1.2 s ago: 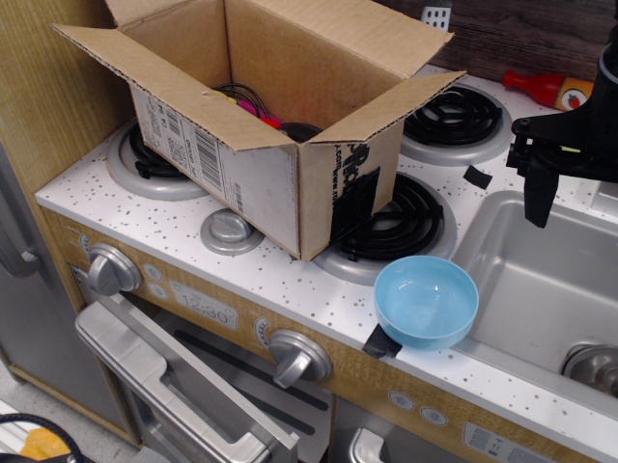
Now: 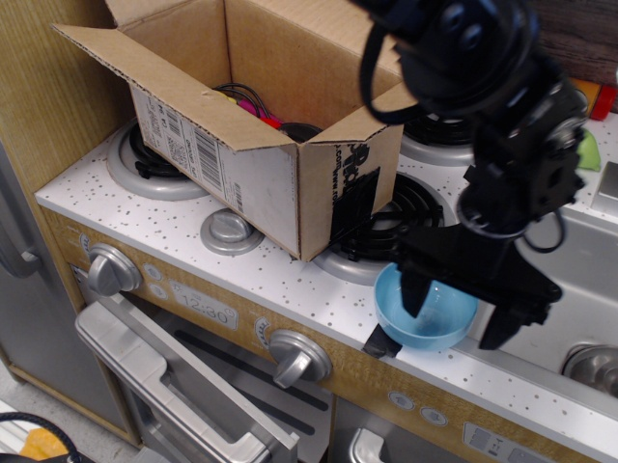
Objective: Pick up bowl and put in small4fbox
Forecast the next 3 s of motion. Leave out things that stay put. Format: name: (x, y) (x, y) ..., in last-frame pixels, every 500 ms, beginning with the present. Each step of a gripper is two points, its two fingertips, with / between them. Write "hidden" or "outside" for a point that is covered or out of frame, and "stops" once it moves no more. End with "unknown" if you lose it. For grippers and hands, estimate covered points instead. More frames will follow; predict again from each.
black gripper: (412, 315)/(488, 348) (425, 324)/(471, 347) (463, 318)/(483, 332) outside outside outside outside

